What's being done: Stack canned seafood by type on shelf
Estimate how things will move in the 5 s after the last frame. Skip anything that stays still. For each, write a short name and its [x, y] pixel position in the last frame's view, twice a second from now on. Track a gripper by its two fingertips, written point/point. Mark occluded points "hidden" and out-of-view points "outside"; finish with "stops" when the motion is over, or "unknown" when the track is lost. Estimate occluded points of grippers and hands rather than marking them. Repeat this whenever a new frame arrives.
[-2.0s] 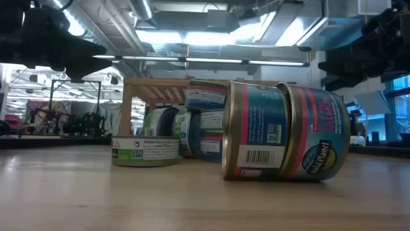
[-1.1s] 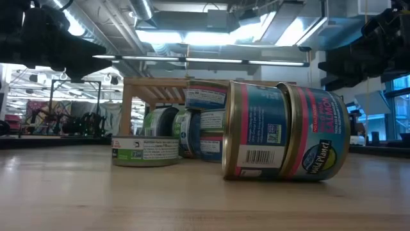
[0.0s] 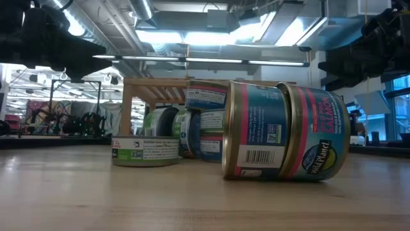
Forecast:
robot's right gripper: [327, 58]/[318, 69] [327, 58]/[318, 69] [327, 58]/[318, 69] [327, 58]/[318, 69] [331, 52]/[319, 65] [327, 13]/[316, 34] [283, 29]/[283, 49] [248, 42]/[255, 65] [239, 75]/[251, 95] [229, 80]/[241, 100] [224, 83]/[236, 104]

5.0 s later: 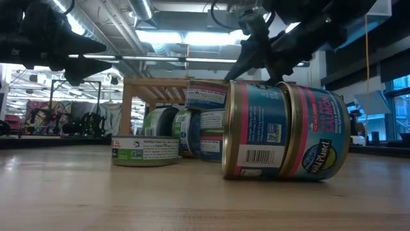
blue and pink salmon can: [208, 95] [208, 95] [208, 95] [207, 94] [207, 94] [207, 93] [208, 93] [209, 92] [212, 89] [213, 87] [215, 86]
green tuna can: [191, 133] [191, 133] [191, 133] [189, 133] [188, 133] [188, 133] [188, 133] [188, 133] [184, 132] stops
robot's left gripper: [112, 65]/[106, 49] [112, 65]/[106, 49] [111, 65]/[106, 48] [119, 48]/[112, 33] [149, 34]/[142, 28] [181, 40]/[172, 48] [196, 66]/[182, 90] [205, 74]/[191, 102] stops
robot's right gripper: [224, 83]/[236, 104] [223, 85]/[235, 104] [227, 91]/[233, 100] [228, 92]/[232, 99] [229, 94]/[233, 100] [230, 95]/[233, 100] [230, 95]/[234, 101] [231, 96]/[234, 101] [233, 99]/[234, 101] stops

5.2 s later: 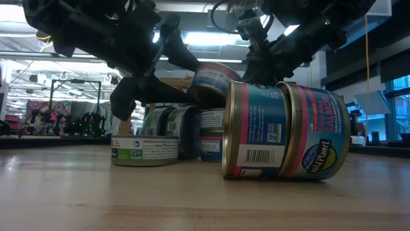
blue and pink salmon can: [215, 85] [216, 85] [216, 84] [220, 71] [223, 42] [210, 26] [192, 37] [187, 47] [183, 47] [179, 47] [177, 54]
robot's left gripper: [207, 74]/[194, 102] [205, 78]/[197, 97] [207, 75]/[198, 94] [208, 66]/[201, 85] [212, 38]/[211, 55] [196, 17]/[200, 34] [183, 31]/[185, 47] [180, 38]/[184, 51] [175, 34]/[180, 47] [173, 35]/[176, 50] [172, 44]/[172, 59]
robot's right gripper: [234, 101]/[234, 101] [234, 101]/[234, 101] [231, 97]/[233, 101] [231, 80]/[236, 90] [243, 35]/[246, 46] [258, 3]/[260, 13] [251, 10]/[253, 17] [235, 26]/[238, 31] [222, 32]/[225, 37] [203, 28]/[205, 33] [195, 24]/[197, 30]

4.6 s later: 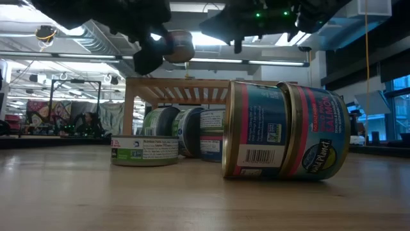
blue and pink salmon can: [178, 47] [177, 55] [175, 64] [175, 65] [175, 66] [170, 68] [165, 70] stops
robot's left gripper: [171, 36]/[173, 51] [172, 46]/[171, 61] [170, 51]/[171, 66] [173, 52]/[175, 69] [175, 54]/[177, 70] [177, 54]/[179, 70] [182, 40]/[187, 55] [179, 21]/[190, 22] [163, 33]/[174, 21] [144, 71]/[155, 62] [148, 95]/[162, 90]
robot's right gripper: [200, 26]/[202, 31] [195, 29]/[198, 34] [190, 44]/[193, 49] [190, 43]/[193, 48] [184, 52]/[187, 56] [182, 60]/[186, 64] [190, 58]/[194, 61] [209, 39]/[212, 43] [231, 31]/[232, 35] [240, 40]/[241, 45] [241, 42]/[242, 47]

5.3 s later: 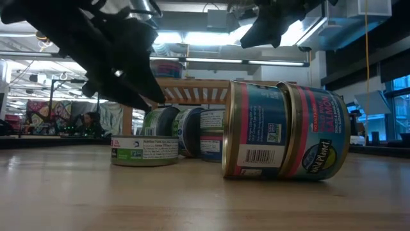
green tuna can: [163, 130] [163, 130] [163, 130] [163, 130] [163, 128] [165, 121] [167, 114] [168, 101] [167, 83] [171, 64] [192, 41]
robot's left gripper: [149, 109]/[164, 103] [148, 114]/[164, 108] [151, 119]/[167, 114] [151, 122]/[167, 118] [154, 126]/[163, 124] [154, 125]/[161, 123] [156, 106]/[163, 103] [157, 103]/[164, 100] [157, 101]/[164, 99] [156, 56]/[162, 48] [178, 4]/outside
robot's right gripper: [241, 42]/[242, 47] [241, 42]/[242, 47] [242, 43]/[242, 47] [242, 43]/[242, 47] [242, 43]/[242, 47] [242, 43]/[242, 47] [242, 43]/[242, 47] [242, 43]/[242, 47] [242, 43]/[242, 47] [241, 43]/[242, 47] [237, 36]/[237, 40]

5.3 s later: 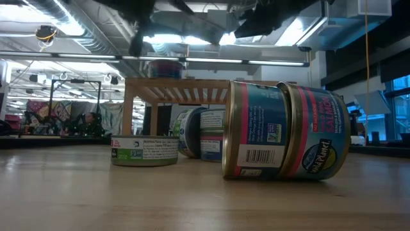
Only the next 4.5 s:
green tuna can: [204, 28] [207, 42] [211, 55] [215, 69] [215, 69] [215, 69] [210, 69] [197, 71] stops
robot's left gripper: [191, 34]/[197, 18] [211, 63]/[214, 49] [210, 69]/[212, 56] [208, 72]/[210, 60] [208, 72]/[211, 60] [210, 72]/[213, 59] [210, 73]/[214, 60] [212, 78]/[217, 55] stops
robot's right gripper: [235, 34]/[235, 36] [236, 36]/[235, 36] [240, 23]/[236, 25] [233, 30]/[227, 33] [214, 63]/[212, 62] [215, 67]/[213, 65] [214, 67]/[213, 65] [215, 67]/[213, 65] [213, 64]/[212, 63] [211, 61]/[210, 60]

